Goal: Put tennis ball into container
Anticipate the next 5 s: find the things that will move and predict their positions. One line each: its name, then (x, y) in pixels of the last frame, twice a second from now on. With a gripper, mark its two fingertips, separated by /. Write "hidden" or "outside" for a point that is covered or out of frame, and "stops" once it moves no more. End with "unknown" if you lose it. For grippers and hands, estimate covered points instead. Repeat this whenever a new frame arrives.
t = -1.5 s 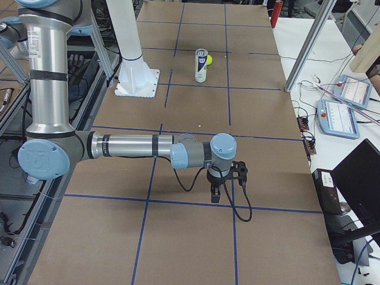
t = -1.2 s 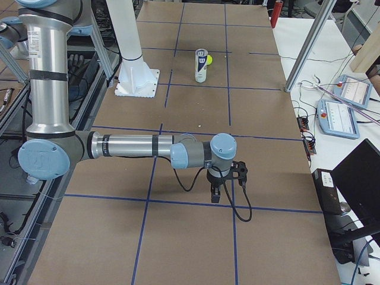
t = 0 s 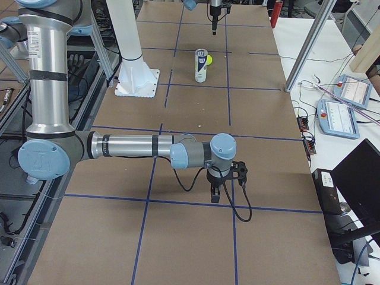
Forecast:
yellow tennis ball: (208, 60) (208, 60) (208, 60) (208, 60) (208, 60) (208, 60) (209, 56) (211, 43) (213, 19) (210, 28) (207, 37)
robot's left gripper: (214, 31)/(213, 36) (212, 43)/(211, 50) (207, 52)/(207, 59) (206, 55)/(206, 62) (206, 57)/(205, 64) (206, 58)/(205, 64) (206, 59)/(206, 63) (210, 42)/(210, 47) (210, 19)/(210, 24) (206, 24)/(207, 29) (202, 39)/(203, 45)

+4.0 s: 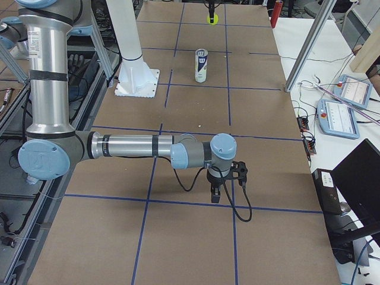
yellow tennis ball: (213, 19) (210, 28) (207, 37) (205, 44) (203, 45) (202, 48) (201, 53) stops
robot's left gripper: (210, 19)/(210, 24) (206, 24)/(207, 29) (202, 39)/(203, 45) (203, 43)/(204, 48) (201, 45)/(202, 50) (200, 46)/(201, 51) (199, 44)/(201, 51) (198, 38)/(199, 45) (211, 25)/(209, 31) (226, 7)/(222, 13) outside

